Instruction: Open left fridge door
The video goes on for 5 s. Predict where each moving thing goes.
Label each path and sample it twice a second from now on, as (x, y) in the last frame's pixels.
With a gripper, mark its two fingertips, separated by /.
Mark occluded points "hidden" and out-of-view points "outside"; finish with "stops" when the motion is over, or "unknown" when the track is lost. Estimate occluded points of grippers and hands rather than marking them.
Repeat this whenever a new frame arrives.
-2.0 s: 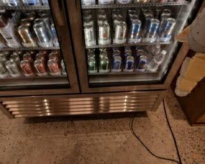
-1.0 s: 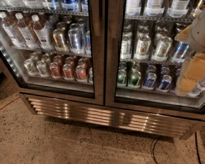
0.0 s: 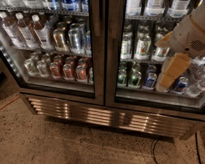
robot gripper: (156, 44)/(158, 90) (138, 49)/(139, 91) (137, 49)/(137, 93) (139, 47)/(139, 94) (137, 47)/(137, 94) (132, 45)/(138, 89) (132, 43)/(136, 86) (131, 41)/(133, 83) (131, 40)/(133, 82) (127, 36)/(123, 71) (128, 36)/(125, 70)

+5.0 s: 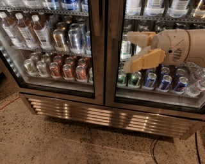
steel-framed glass fridge door: (56, 49) (56, 49) (56, 49) (56, 49) (56, 49) (75, 47) (57, 51) (66, 51) (69, 51) stops
robot gripper: (128, 36)/(125, 70) (123, 30)/(118, 58) (121, 30)/(119, 56) (121, 28)/(118, 59) (122, 23)/(118, 63) (121, 23)/(117, 63) (122, 23)/(118, 63) (119, 25)/(117, 63) (119, 25)/(117, 63) (120, 26)/(117, 62) (122, 26)/(118, 62)

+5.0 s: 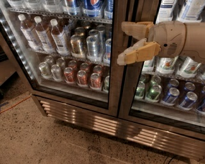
steel-framed glass fridge door: (69, 51) (69, 51) (69, 51) (69, 51) (69, 51) (71, 51) (76, 51) (76, 51) (76, 51) (74, 51) (70, 51)
robot gripper: (122, 26)/(118, 62) (125, 26)/(118, 61) (125, 26)/(118, 61) (131, 25)/(122, 58) (126, 23)/(114, 57) (122, 24)/(106, 58) (125, 25)/(107, 57) (125, 25)/(108, 49) (125, 25)/(109, 41) (116, 28)/(108, 36) (106, 32)/(106, 37)

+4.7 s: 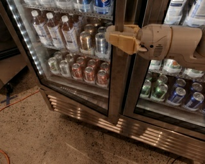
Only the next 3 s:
steel-framed glass fridge door: (72, 51) (70, 51) (65, 50) (40, 59) (31, 62) (31, 62) (30, 62)
robot gripper: (108, 30)/(107, 36) (106, 33)/(105, 37) (104, 34)/(104, 37) (104, 34)/(104, 37) (104, 34)/(104, 37) (105, 33)/(103, 39) (106, 31)/(100, 45)

